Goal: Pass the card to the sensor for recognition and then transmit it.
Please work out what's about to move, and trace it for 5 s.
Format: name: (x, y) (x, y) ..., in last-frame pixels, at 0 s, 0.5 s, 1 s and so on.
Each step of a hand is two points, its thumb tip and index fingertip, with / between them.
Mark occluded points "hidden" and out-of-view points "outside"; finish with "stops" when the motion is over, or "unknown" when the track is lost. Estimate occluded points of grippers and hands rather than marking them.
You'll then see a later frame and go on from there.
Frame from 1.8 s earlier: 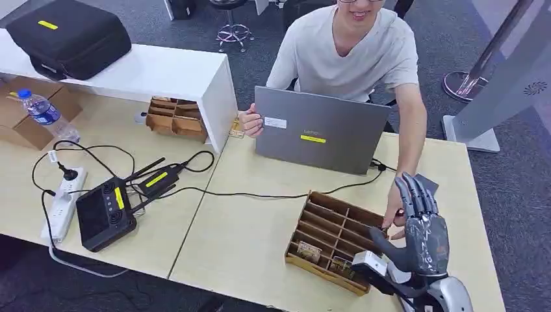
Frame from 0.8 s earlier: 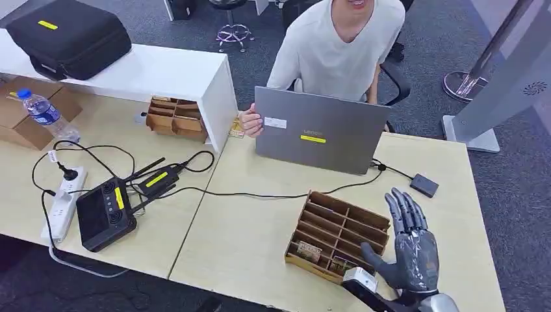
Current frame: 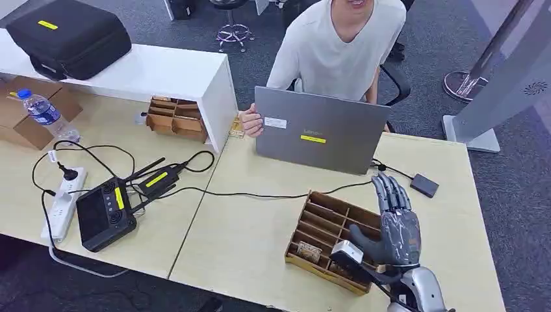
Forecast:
robot hand: (353, 226)/(375, 178) (351, 224)/(373, 177) (353, 226)/(374, 178) (361, 229)/(384, 182) (368, 233)/(394, 186) (380, 229)/(390, 206) (388, 225)/(386, 219) (385, 226)/(395, 201) (383, 239)/(410, 192) (417, 258)/(435, 201) (419, 251)/(429, 190)

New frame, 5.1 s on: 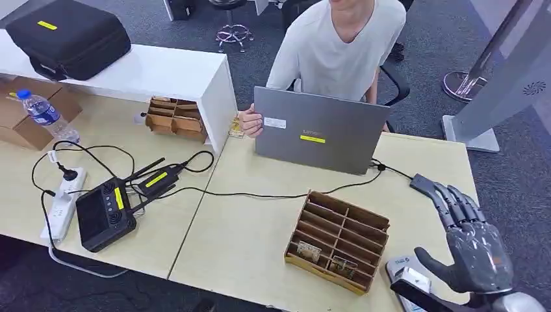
robot hand: (418, 250)/(428, 188) (390, 238)/(399, 181) (379, 235)/(387, 180) (375, 240)/(383, 185) (374, 247)/(382, 193) (368, 243)/(379, 189) (360, 233)/(373, 180) (358, 231)/(372, 178) (362, 215)/(361, 202) (368, 212)/(362, 209) (368, 212)/(362, 209)

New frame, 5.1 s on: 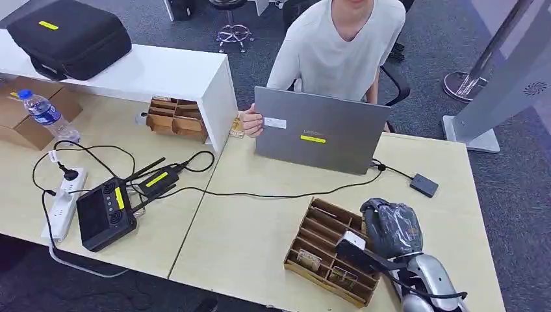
small yellow card: (368, 228) (372, 225) (380, 210) (386, 167) (407, 109) hidden hidden hidden hidden (359, 87) (320, 89)
robot hand: (368, 212)/(362, 209) (372, 206)/(366, 203) (382, 191)/(376, 187) (390, 146)/(384, 142) (409, 85)/(406, 80) (410, 79)/(411, 60) (402, 95)/(420, 42) outside outside outside outside
human hand on the left: (254, 104)/(260, 116) (254, 104)/(260, 116) (254, 104)/(260, 116) (254, 105)/(261, 116) (254, 105)/(261, 116) (254, 105)/(261, 116) (254, 107)/(268, 122) (252, 116)/(271, 136) (271, 115)/(290, 136) (353, 77)/(357, 91) (324, 87)/(322, 95)
human hand on the right: outside outside (400, 93)/(399, 106) (421, 119)/(423, 132) (404, 113)/(401, 123) (405, 117)/(410, 125) (365, 104)/(370, 110) (360, 103)/(363, 114) (362, 102)/(362, 114) (359, 85)/(357, 93) (354, 84)/(350, 93)

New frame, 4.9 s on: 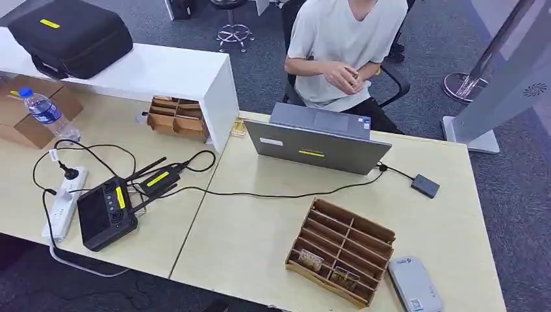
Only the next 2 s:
small yellow card: (354, 76) (239, 123) (233, 129) stops
human hand on the left: (356, 73)/(357, 84) (246, 123)/(238, 124) (255, 126)/(247, 133) (316, 106)/(308, 116) (324, 118)/(317, 126)
human hand on the right: (354, 78)/(351, 88) (355, 100)/(347, 106) (353, 110)/(348, 114) (350, 113)/(350, 119) (350, 114)/(350, 120)

